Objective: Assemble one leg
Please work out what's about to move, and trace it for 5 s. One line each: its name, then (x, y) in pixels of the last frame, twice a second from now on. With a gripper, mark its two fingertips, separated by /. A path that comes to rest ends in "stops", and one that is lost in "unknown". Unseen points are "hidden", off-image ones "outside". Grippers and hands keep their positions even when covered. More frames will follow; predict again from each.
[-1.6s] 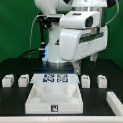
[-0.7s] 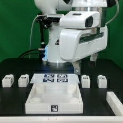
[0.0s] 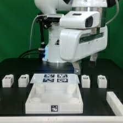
white square tabletop: (55, 99) (55, 99) (55, 99) (55, 99) (55, 99) (57, 100) (61, 100) (79, 104) (87, 105) stops
gripper: (80, 73)/(91, 67) (72, 75)/(78, 69) (56, 85)/(55, 78) (56, 92)/(55, 84) (55, 89)/(55, 88) (55, 89)/(55, 88) (57, 89)/(57, 88) (76, 94)/(76, 93) (82, 96)/(82, 95) (82, 97)/(81, 94) (83, 99)/(80, 92)

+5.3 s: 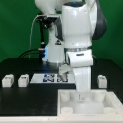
gripper: (83, 99)/(80, 92) (83, 90)/(82, 83) (94, 79)/(100, 74) (93, 78)/(106, 74) (95, 79)/(113, 77) (95, 78)/(112, 77) (95, 79)/(112, 78) (96, 79)/(113, 79) (96, 81)/(112, 81) (100, 81)/(108, 81) (100, 81)/(108, 81)

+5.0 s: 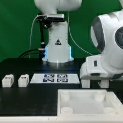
white table leg with tags: (103, 81) (102, 71) (105, 57) (103, 55) (103, 57) (106, 67) (109, 83) (110, 89) (110, 94) (111, 97) (110, 97)
gripper: (100, 81)/(108, 81) (99, 71)/(107, 71) (100, 52)/(109, 50) (99, 54)/(109, 52) (100, 46)/(112, 45) (97, 56)/(108, 55) (102, 76)/(112, 75) (105, 86)/(116, 85) (104, 89)/(115, 88) (105, 92)/(116, 90) (104, 92)/(114, 91)

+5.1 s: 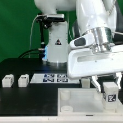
gripper: (104, 92)/(114, 91) (98, 94)/(119, 91) (97, 95)/(120, 91) (98, 84)/(122, 80) (98, 84)/(121, 79) (99, 84)/(122, 79) (95, 90)/(120, 86) (98, 92)/(115, 90) (101, 91)/(113, 92) (105, 91)/(112, 94) (105, 90)/(113, 96)

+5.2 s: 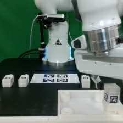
white table leg with tags: (112, 99) (112, 99) (111, 99) (110, 99) (110, 99) (112, 100) (112, 100) (112, 100) (110, 100) stops
gripper: (103, 89)/(120, 95) (99, 92)/outside (102, 94)/outside (107, 92)/(118, 94) (110, 92)/(118, 95) (104, 92)/outside (100, 94)/outside (102, 95)/(120, 93) (105, 94)/(117, 95) (108, 93)/(114, 97) (108, 92)/(116, 99)

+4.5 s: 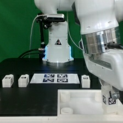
gripper: (108, 93)/(114, 97) (108, 92)/(116, 99) (100, 94)/(122, 98) (101, 95)/outside (107, 94)/(120, 95) (108, 93)/(116, 96) (108, 92)/(117, 98) (100, 94)/(122, 97) (97, 96)/(122, 93) (103, 95)/(118, 94) (104, 94)/(114, 96)

